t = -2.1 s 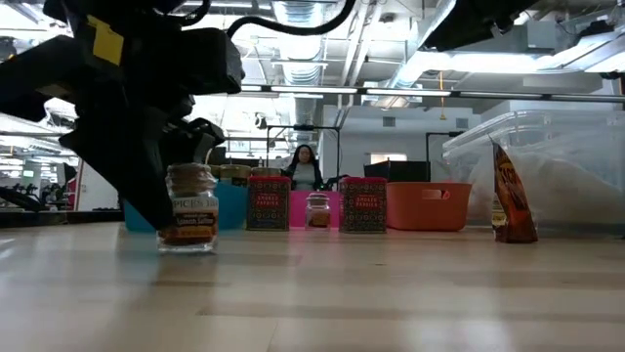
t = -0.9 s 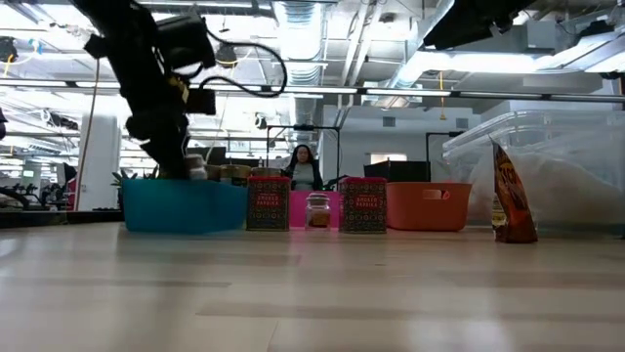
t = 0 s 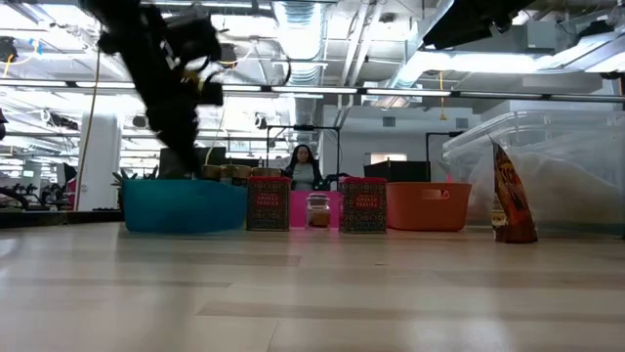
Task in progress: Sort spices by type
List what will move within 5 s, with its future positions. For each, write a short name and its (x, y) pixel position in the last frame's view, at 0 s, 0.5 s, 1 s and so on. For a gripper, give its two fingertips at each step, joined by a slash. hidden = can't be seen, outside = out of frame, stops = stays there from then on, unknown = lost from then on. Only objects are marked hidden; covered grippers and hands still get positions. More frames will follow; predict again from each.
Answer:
small glass spice jar: (317, 211) (317, 211) (317, 211) (317, 211) (315, 203) (305, 163) (254, 153) hidden hidden hidden hidden
robot's left gripper: (203, 174)/(202, 175) (265, 140)/(267, 140) (319, 171)/(320, 173) (327, 188)/(328, 188) (319, 215)/(318, 217) (319, 188)/(319, 188) (252, 135)/(250, 131) (204, 180)/(205, 182) (202, 199)/(206, 200) (185, 129)/(165, 114) outside
robot's right gripper: (424, 40)/(436, 46) (424, 40)/(436, 46) (433, 50)/(444, 53) (435, 47)/(445, 51) (435, 47)/(445, 51) (435, 47)/(445, 51) (435, 45)/(445, 50) (434, 39)/(444, 45) stops

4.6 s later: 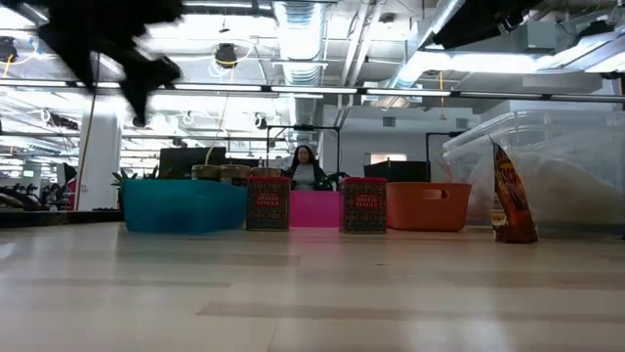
red smoked paprika tin: hidden hidden hidden hidden hidden (44, 163) (225, 130) (297, 138) (310, 173) (299, 191) (300, 199)
robot's left gripper: (142, 120)/(97, 100) outside outside outside outside (57, 168)/outside (261, 118)/(235, 113) (300, 138)/(301, 136) (308, 169)/(317, 167) (295, 185)/(306, 183) (308, 175)/(321, 174)
robot's right gripper: (434, 40)/(444, 46) (433, 37)/(444, 45) (433, 38)/(444, 45) (433, 38)/(444, 45) (433, 38)/(444, 45) (447, 49)/(455, 56) (448, 51)/(455, 59) (443, 59)/(451, 66) stops

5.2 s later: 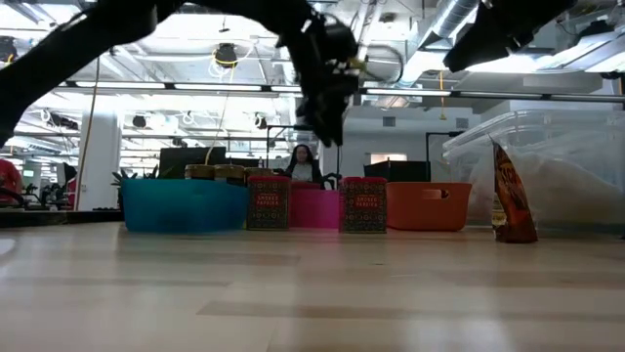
red smoked paprika tin: (362, 205) (362, 205) (362, 205) (364, 200) (362, 182) (337, 161) (321, 185) (319, 196) (319, 204) stops
robot's left gripper: (327, 148)/(337, 147) (351, 157)/(355, 154) (352, 171)/(361, 173) (354, 193)/(362, 195) (357, 161)/(365, 159) (325, 162)/(337, 161) (313, 176)/(327, 177) (305, 179)/(322, 180) (312, 131)/(322, 132) (291, 137)/(287, 138) (271, 176)/(267, 180)
robot's right gripper: (442, 62)/(450, 68) (444, 64)/(452, 70) (444, 61)/(451, 67) (444, 60)/(451, 67) (444, 60)/(451, 67) (443, 59)/(450, 66) (443, 60)/(450, 66) (443, 60)/(450, 66) (444, 61)/(451, 67) (443, 52)/(449, 60) (447, 48)/(450, 56)

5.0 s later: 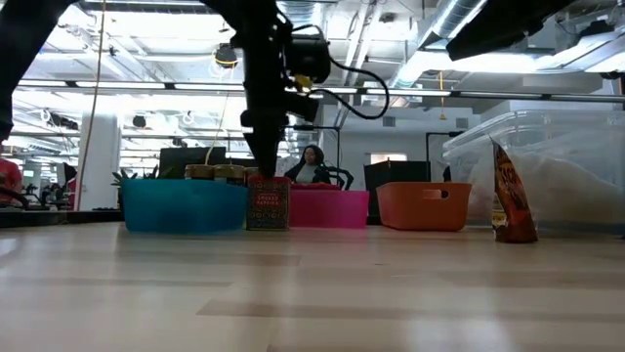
red smoked paprika tin: (268, 203) (304, 184) (339, 165) (338, 157) (334, 166) (332, 169) (332, 173) (337, 192) (349, 204) stops
robot's left gripper: (271, 176)/(267, 180) (266, 202)/(264, 204) (326, 173)/(334, 172) (332, 156)/(346, 154) (329, 169)/(345, 164) (324, 164)/(340, 161) (324, 167)/(340, 163) (320, 167)/(342, 161) (332, 158)/(350, 153) (328, 92)/(335, 86) (283, 59)/(281, 46)
robot's right gripper: (447, 48)/(450, 56) (446, 48)/(450, 56) (444, 51)/(449, 59) (444, 51)/(449, 59) (442, 47)/(447, 56) (442, 47)/(447, 55) (442, 47)/(447, 55) (442, 47)/(447, 55) (443, 48)/(448, 57) (443, 49)/(447, 64) (609, 106)/(574, 118)

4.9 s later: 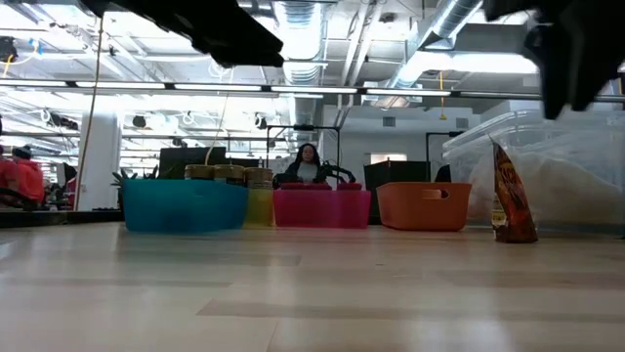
red smoked paprika tin: hidden hidden hidden hidden hidden (466, 107) (327, 138) (324, 146) (321, 166) (324, 183) (331, 189)
robot's left gripper: (284, 62)/(282, 50) (282, 62)/(280, 49) (282, 60)/(281, 47) (283, 56)/(283, 41) (265, 10)/outside (252, 15)/outside (252, 21)/(252, 7) (251, 28)/(249, 17) stops
robot's right gripper: (569, 108)/(543, 117) outside outside outside outside (452, 90)/(444, 108) (319, 130)/(325, 129) (325, 146)/(329, 145) (307, 151)/(312, 149) (326, 179)/(329, 173) (326, 181)/(331, 175)

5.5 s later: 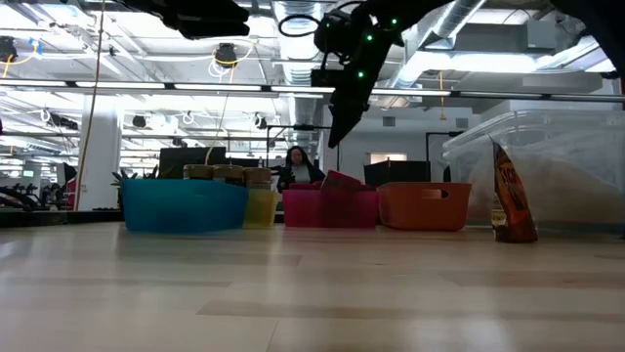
orange spice pouch: (512, 196) (512, 196) (512, 196) (512, 196) (512, 196) (512, 196) (512, 196) (512, 196) (468, 169) (429, 154) (416, 159)
robot's left gripper: (250, 29)/(249, 18) (249, 32)/(248, 21) (249, 32)/(248, 22) (249, 31)/(248, 20) (249, 30)/(247, 19) (241, 32)/(235, 22) (232, 15)/outside (232, 15)/outside (230, 22)/(220, 8) (230, 24)/(219, 11) (229, 26)/(218, 14)
robot's right gripper: (330, 147)/(335, 143) (332, 188)/(338, 182) (332, 156)/(340, 153) (337, 179)/(347, 174) (330, 160)/(342, 158) (388, 149)/(388, 153) (470, 122)/(447, 125) (506, 153)/(475, 151) (470, 150)/(469, 149) (403, 119)/(403, 119) (407, 135)/(407, 134)

